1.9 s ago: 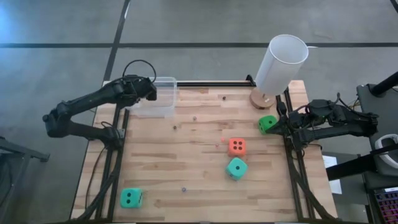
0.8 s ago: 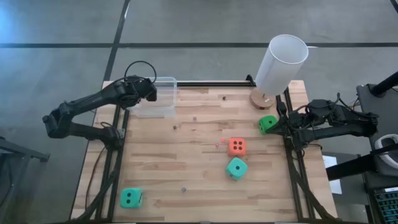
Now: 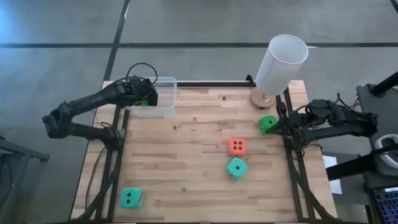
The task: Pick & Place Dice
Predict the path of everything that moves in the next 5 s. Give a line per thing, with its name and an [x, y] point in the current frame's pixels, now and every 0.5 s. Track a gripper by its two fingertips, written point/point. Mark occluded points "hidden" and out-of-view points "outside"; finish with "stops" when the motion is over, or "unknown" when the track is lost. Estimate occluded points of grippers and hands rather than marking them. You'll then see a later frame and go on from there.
robot's right gripper: [265, 132]/[265, 132] [265, 132]/[265, 132] [265, 132]/[265, 132] [265, 132]/[265, 132] [265, 132]/[265, 132] [265, 132]/[265, 132] [265, 132]/[265, 132] [265, 132]/[265, 132] [265, 132]/[265, 132] [265, 132]/[265, 132] [255, 114]/[255, 114]

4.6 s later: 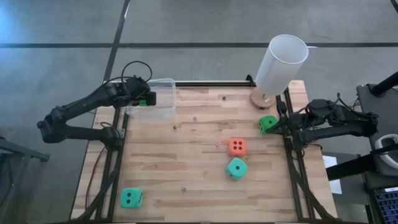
robot's right gripper: [265, 132]/[265, 132] [254, 115]/[254, 115] [263, 116]/[263, 116] stops

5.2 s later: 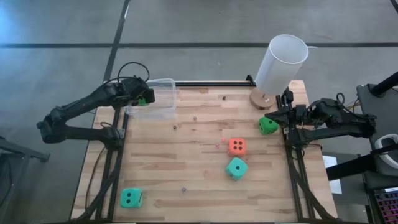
green foam die: [144, 97] [144, 97] [144, 97] [144, 97] [143, 98] [144, 101] [144, 104] [145, 104] [146, 103] [150, 104] [155, 106]
robot's left gripper: [133, 98]/[148, 96] [133, 98]/[148, 96] [133, 99]/[148, 96] [133, 98]/[147, 97] [132, 99]/[147, 97] [133, 104]/[149, 101] [136, 107]/[150, 104] [132, 105]/[147, 101] [124, 90]/[140, 87] [126, 89]/[143, 87] [137, 97]/[151, 99]

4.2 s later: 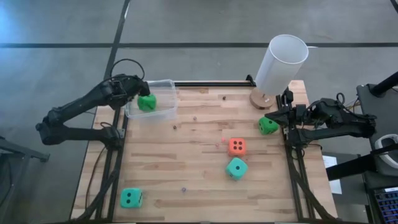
green foam die: [147, 103] [152, 105] [157, 107] [162, 110] stops
robot's left gripper: [125, 91]/[141, 87] [130, 91]/[145, 90] [142, 98]/[155, 102] [150, 124]/[156, 136] [141, 153]/[141, 169] [134, 172]/[131, 190] [130, 178]/[124, 197] [130, 182]/[125, 202] [132, 188]/[129, 209] stops

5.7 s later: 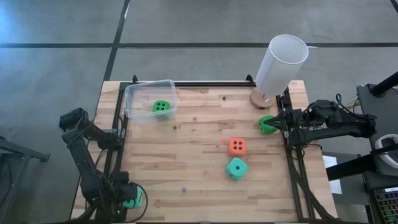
teal foam die: [132, 198] [132, 198] [132, 200] [134, 195] [137, 191] stops
robot's left gripper: [129, 189]/[128, 208] [130, 190]/[129, 208] [131, 192]/[129, 211] [134, 183]/[134, 202] [134, 181]/[135, 199] [134, 184]/[134, 201] [134, 185]/[135, 203] [133, 181]/[136, 199] stops

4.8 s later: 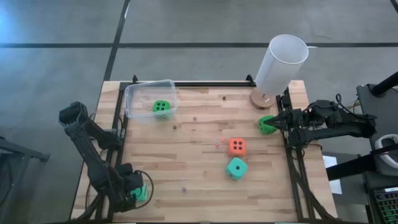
robot's left gripper: [134, 181]/[136, 199] [135, 180]/[137, 199] [135, 182]/[136, 201] [135, 183]/[136, 201] [134, 182]/[136, 200] [134, 182]/[136, 200] [135, 182]/[138, 200] [133, 182]/[137, 200] [133, 182]/[138, 200] [136, 184]/[141, 201] [139, 182]/[145, 200]

